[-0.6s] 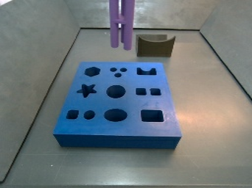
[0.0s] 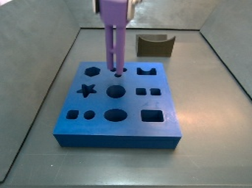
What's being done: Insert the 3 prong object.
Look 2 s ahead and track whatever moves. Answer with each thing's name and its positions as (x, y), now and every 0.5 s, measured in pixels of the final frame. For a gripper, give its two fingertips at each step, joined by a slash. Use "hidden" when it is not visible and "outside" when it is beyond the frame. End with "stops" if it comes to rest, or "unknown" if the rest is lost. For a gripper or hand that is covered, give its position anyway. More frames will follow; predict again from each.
purple three-prong peg: (115, 29) (112, 36) (114, 37) (116, 39) (118, 40)
robot gripper: (98, 13)/(129, 20) (97, 20)/(122, 29) (100, 21)/(123, 31) (104, 22)/(124, 32) (106, 23)/(125, 34)

